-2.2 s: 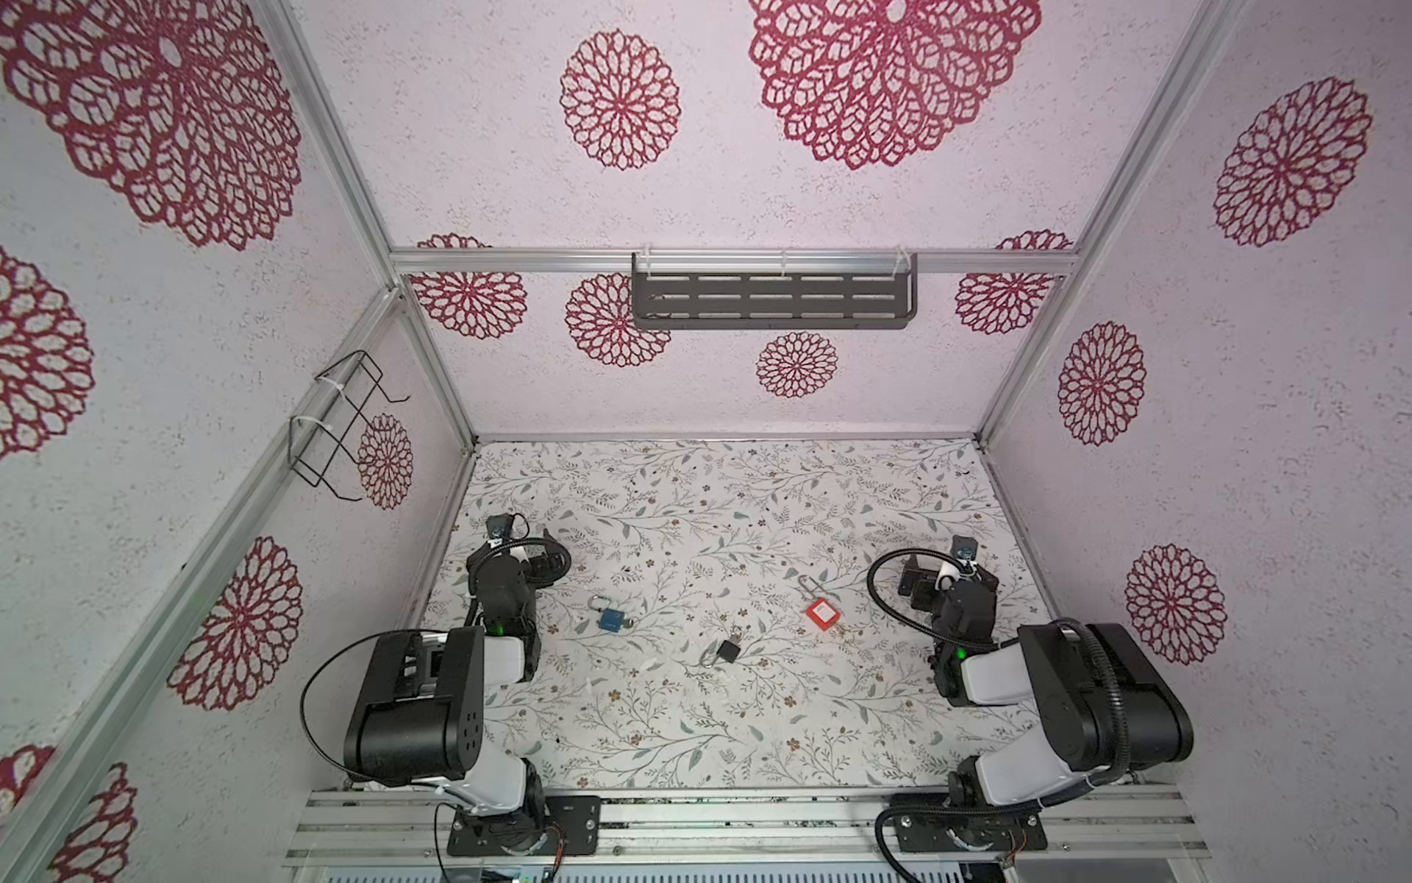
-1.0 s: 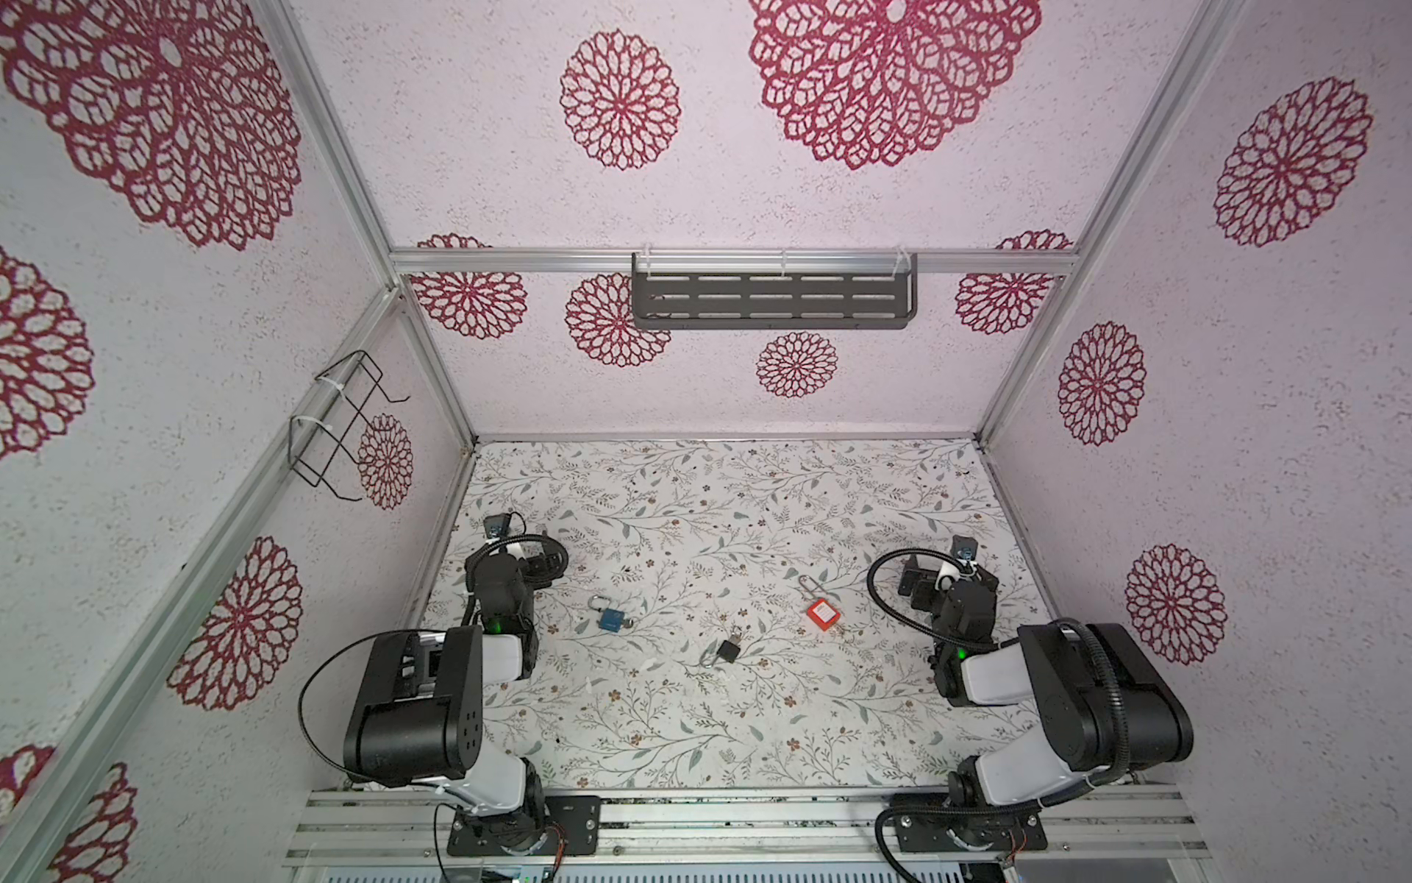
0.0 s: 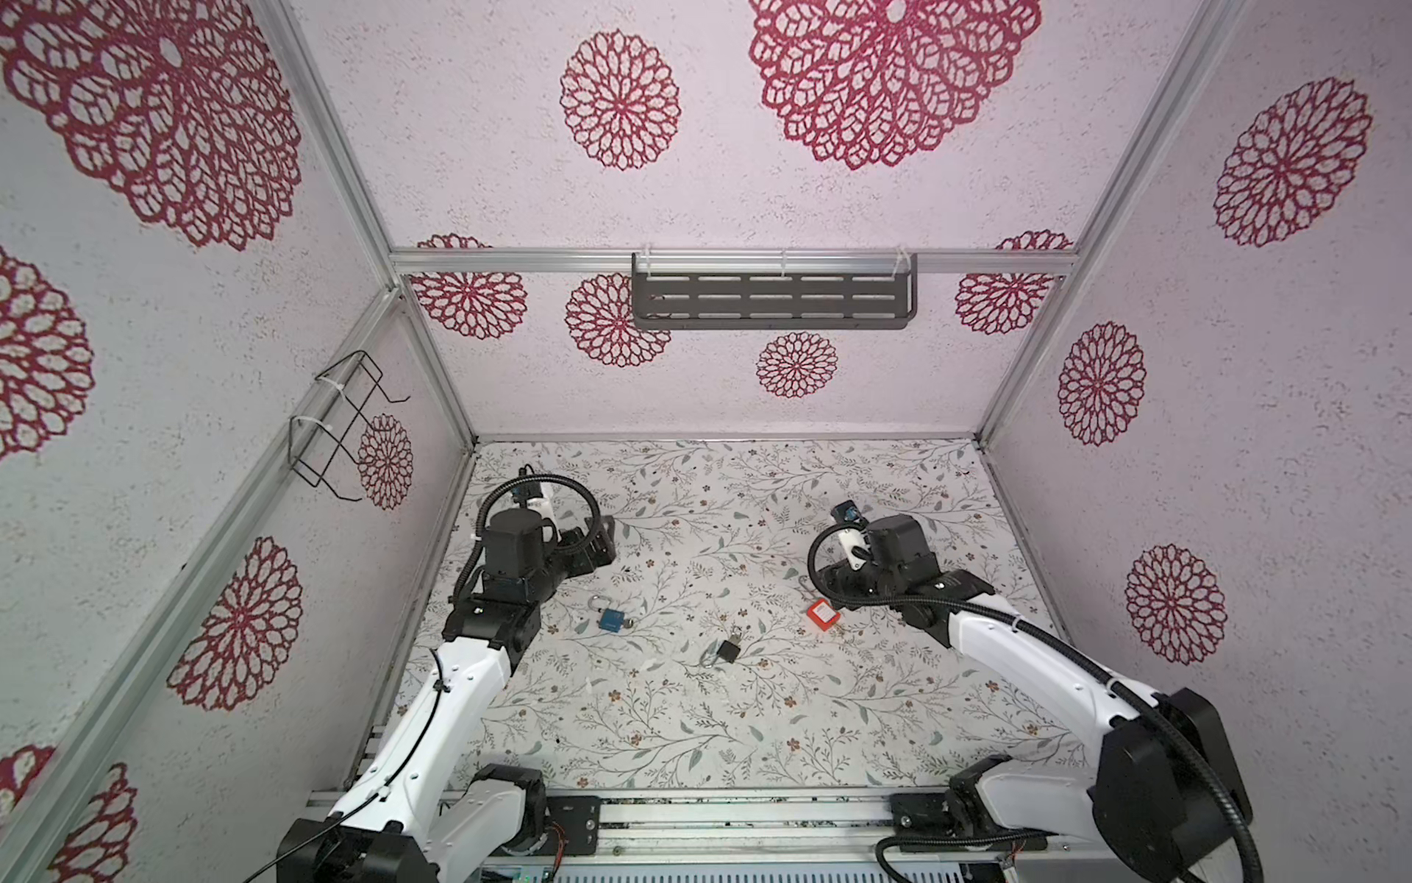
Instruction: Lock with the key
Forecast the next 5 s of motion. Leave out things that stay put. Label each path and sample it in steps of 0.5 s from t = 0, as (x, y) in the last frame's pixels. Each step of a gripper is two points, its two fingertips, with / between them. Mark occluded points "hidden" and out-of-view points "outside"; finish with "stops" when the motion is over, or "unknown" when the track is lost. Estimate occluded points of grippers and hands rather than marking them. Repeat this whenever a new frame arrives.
red padlock: (819, 609) (819, 609) (819, 609) (819, 609) hidden hidden hidden hidden hidden (754, 585) (750, 582)
robot's left gripper: (558, 533)/(610, 519) (597, 557)/(650, 547) (619, 560)/(672, 554) (630, 564)/(684, 562) (636, 561)/(690, 560) (639, 554)/(694, 555) (635, 519)/(686, 541) (680, 525)/(703, 567) (694, 548)/(707, 591) (705, 563)/(714, 599) (710, 572)/(715, 591)
robot's right gripper: (820, 575)/(860, 556) (817, 615)/(846, 596) (815, 617)/(840, 600) (814, 621)/(838, 604) (817, 624)/(836, 610) (817, 618)/(832, 606) (802, 588)/(815, 570) (784, 597)/(792, 573) (776, 601)/(781, 576) (765, 602)/(770, 576) (762, 597)/(767, 572)

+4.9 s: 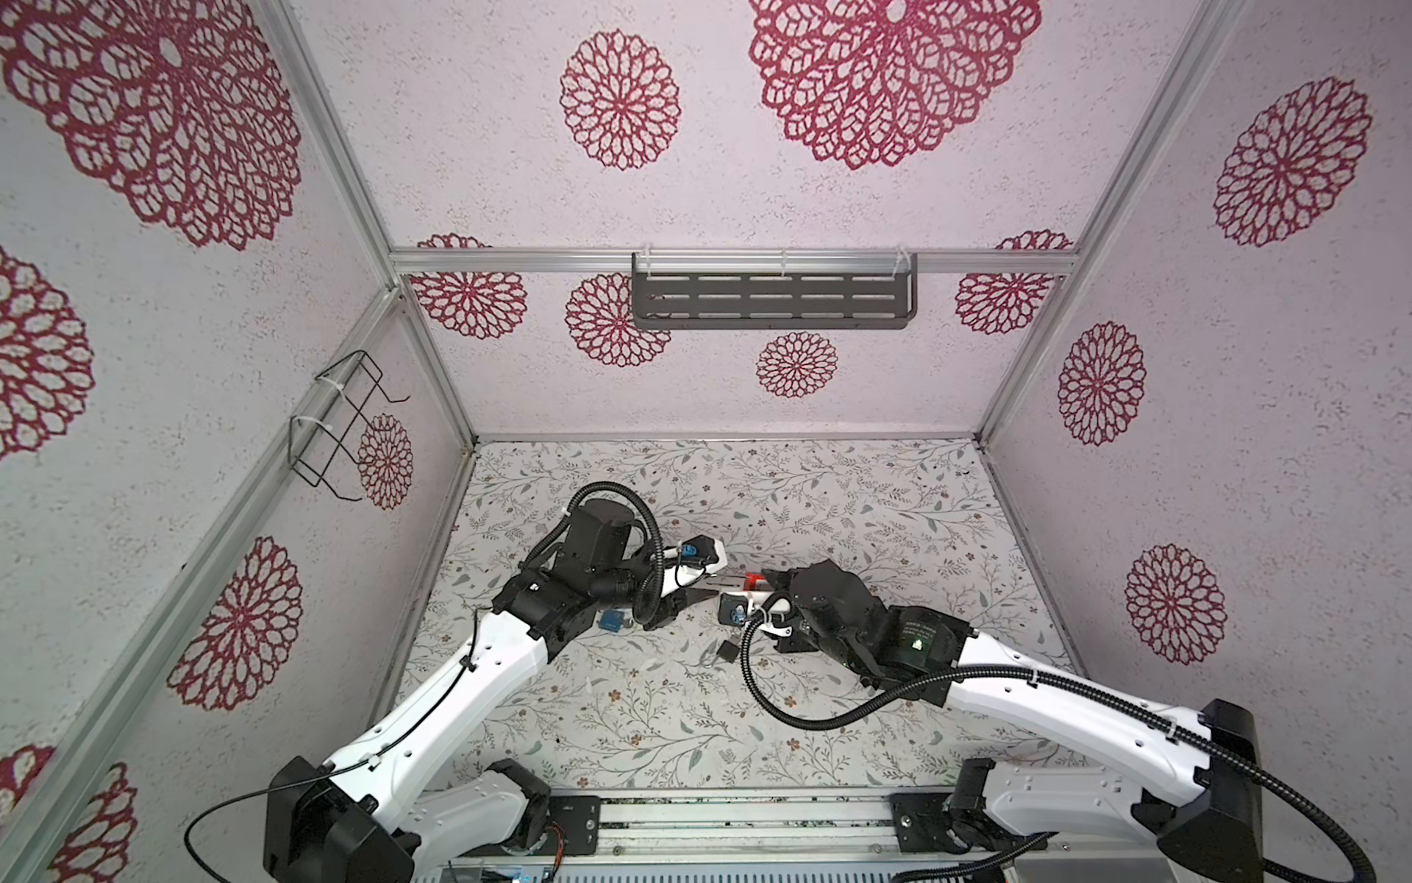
robot's left gripper: (709, 570)/(715, 593) (714, 574)/(718, 588) (717, 572)/(721, 587) (721, 573)/(723, 581) (722, 574)/(724, 582) (724, 575)/(724, 579) (727, 565)/(728, 569) (729, 574)/(730, 578) (730, 580)/(731, 584) stops
robot's right gripper: (761, 600)/(765, 574) (765, 594)/(770, 568) (764, 594)/(769, 569) (764, 599)/(769, 574) (765, 595)/(770, 570) (767, 600)/(776, 558) (792, 611)/(810, 561) (788, 611)/(801, 566) (783, 613)/(794, 575) (781, 605)/(789, 573) (777, 603)/(784, 576)

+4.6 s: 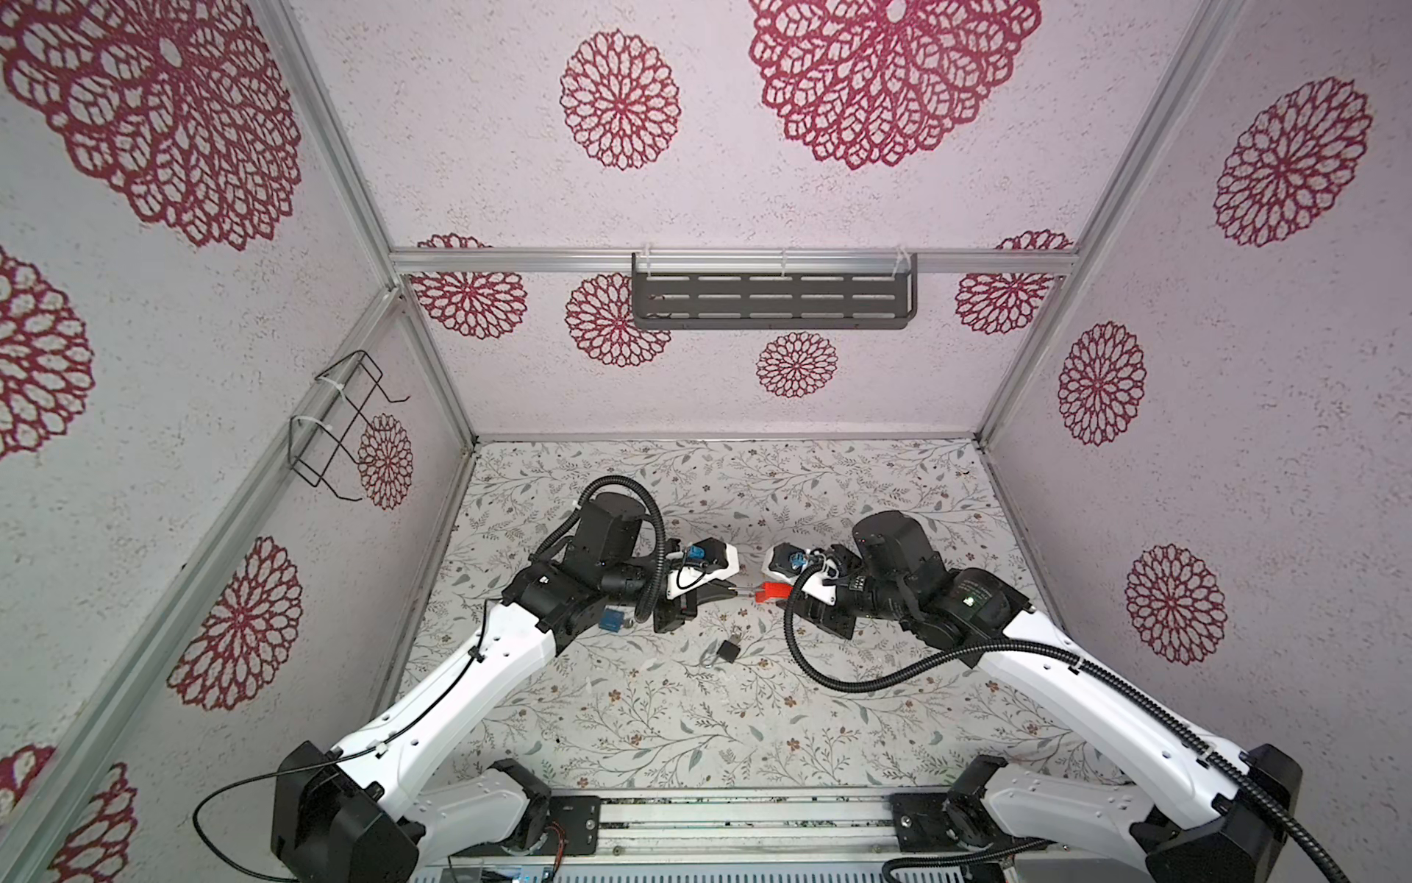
robot's right gripper: (780, 603)/(789, 573) (777, 603)/(783, 577) (775, 606)/(782, 578) (776, 612)/(779, 595) (778, 618)/(780, 602) stops

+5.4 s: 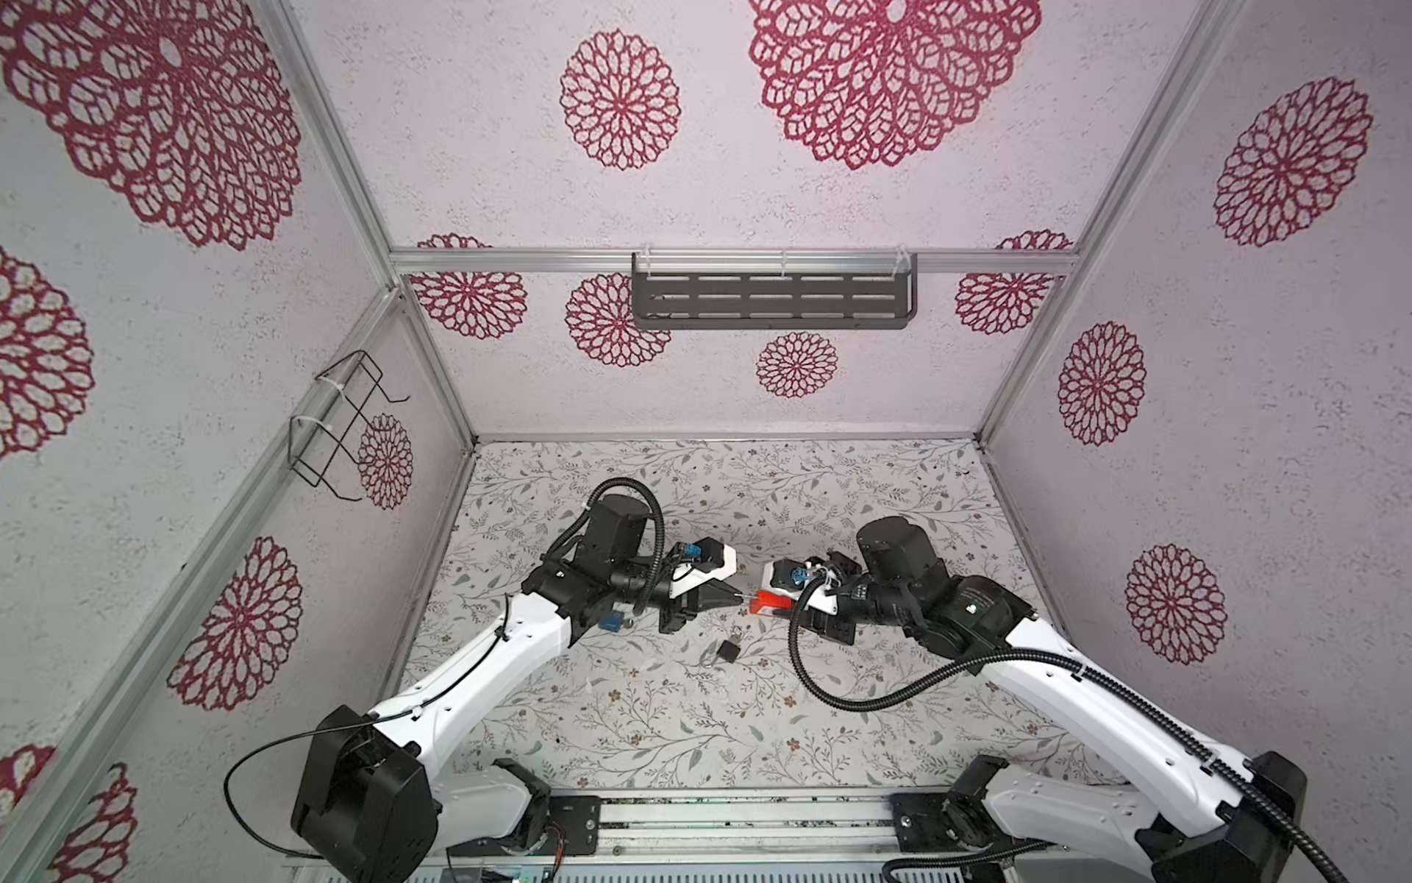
robot's right gripper: (777, 612)/(782, 581) (787, 609)/(797, 565) (809, 602)/(819, 573) (804, 600)/(810, 577) (792, 602)/(796, 584) (793, 604)/(796, 591) (800, 588)/(802, 580) (802, 588)/(807, 569) (797, 592)/(801, 574) (798, 594)/(801, 584) (800, 597)/(800, 592)

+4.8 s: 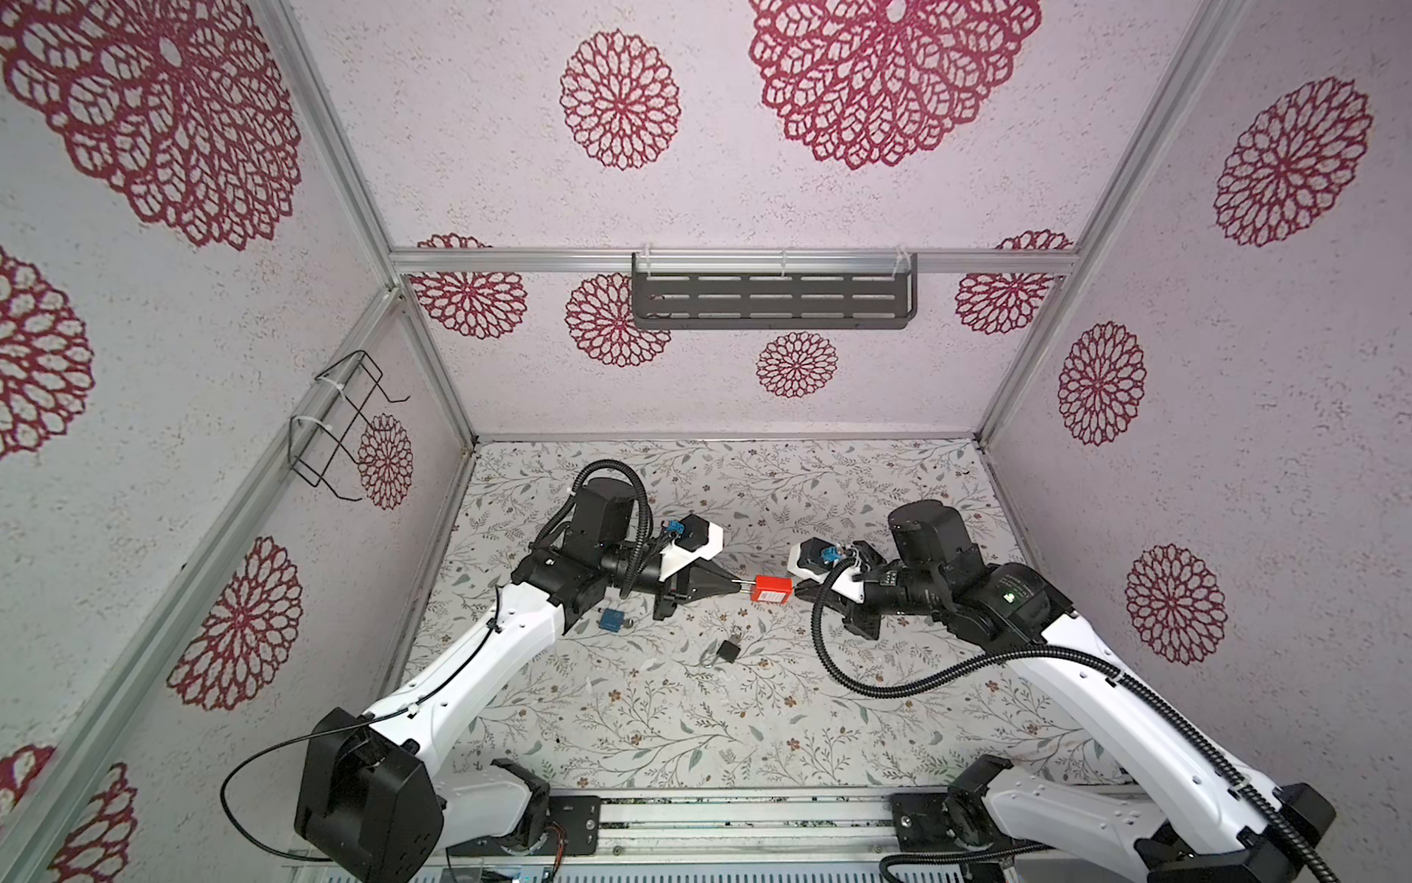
robot's left gripper: (739, 584)/(739, 587) (735, 586)/(734, 590) (728, 591)/(728, 595) (727, 594)/(727, 598) (729, 596)/(729, 600) (724, 594)/(724, 598) (716, 591)/(716, 595) (710, 591)/(710, 595) (716, 579)/(717, 583) (736, 563)/(737, 565) (769, 580)/(769, 582)
robot's right gripper: (799, 594)/(800, 588) (799, 599)/(799, 596) (795, 602)/(795, 600) (795, 603)/(795, 601) (797, 603)/(797, 601) (792, 605)/(792, 603) (810, 613)/(811, 611) (813, 596)/(813, 595) (810, 575)/(811, 575) (835, 580)/(836, 579) (857, 588)/(859, 588)

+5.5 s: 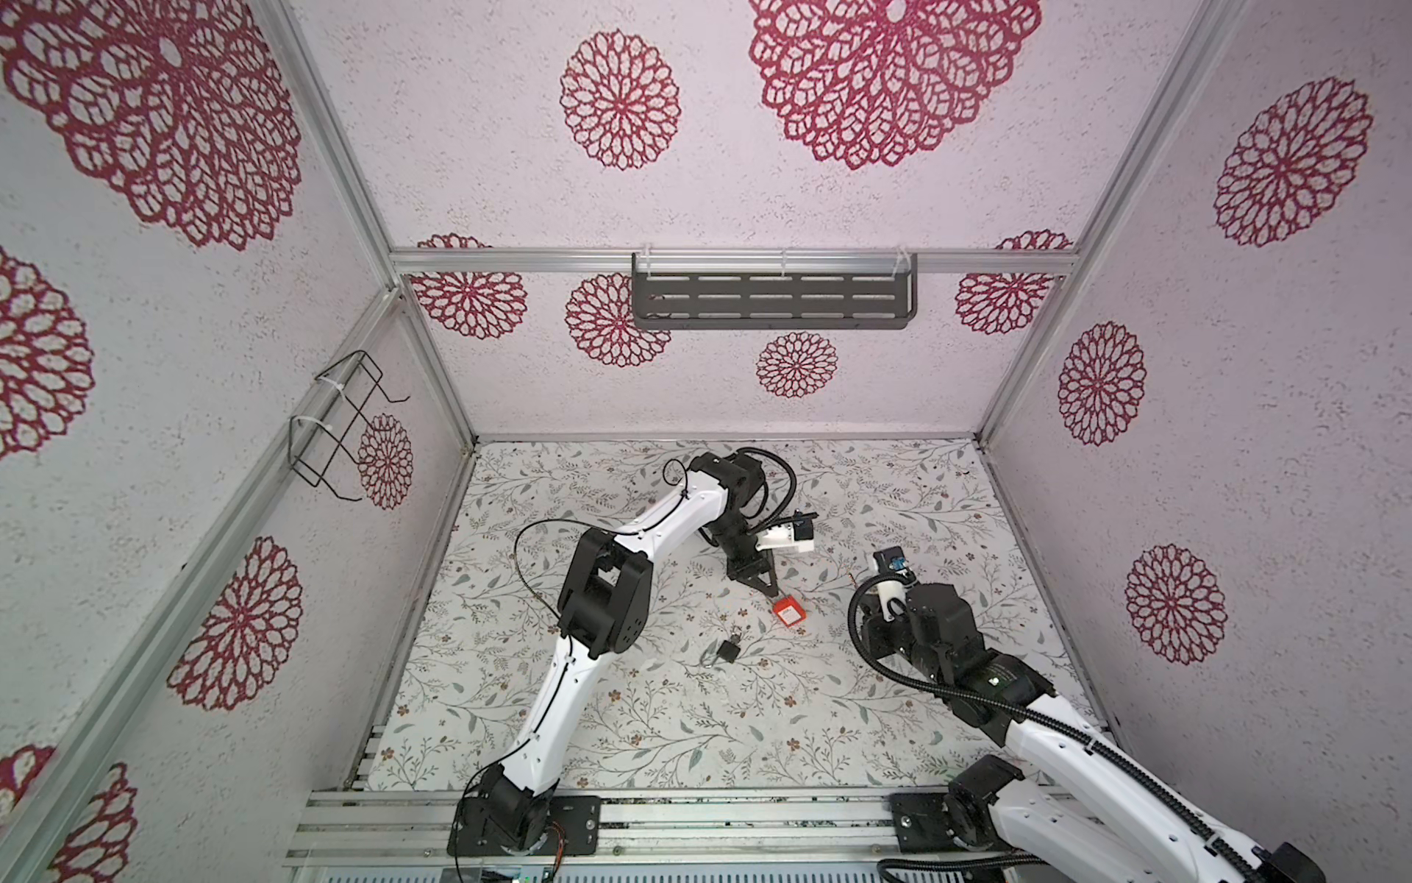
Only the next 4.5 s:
robot's left gripper: (774, 592)/(775, 594) (766, 604)/(767, 606) (775, 603)/(776, 608) (782, 594)/(783, 600) (796, 585)/(798, 597) (793, 569)/(797, 585) (743, 520)/(756, 539) (700, 541)/(719, 558) (662, 526)/(707, 551) (650, 527)/(697, 554)
robot's right gripper: (862, 600)/(863, 599) (862, 601)/(863, 601) (861, 607)/(862, 607) (863, 606)/(864, 605) (865, 604)/(866, 604) (870, 605)/(871, 605) (856, 616)/(857, 616) (841, 590)/(842, 590) (830, 596)/(831, 596) (826, 600)/(833, 598)

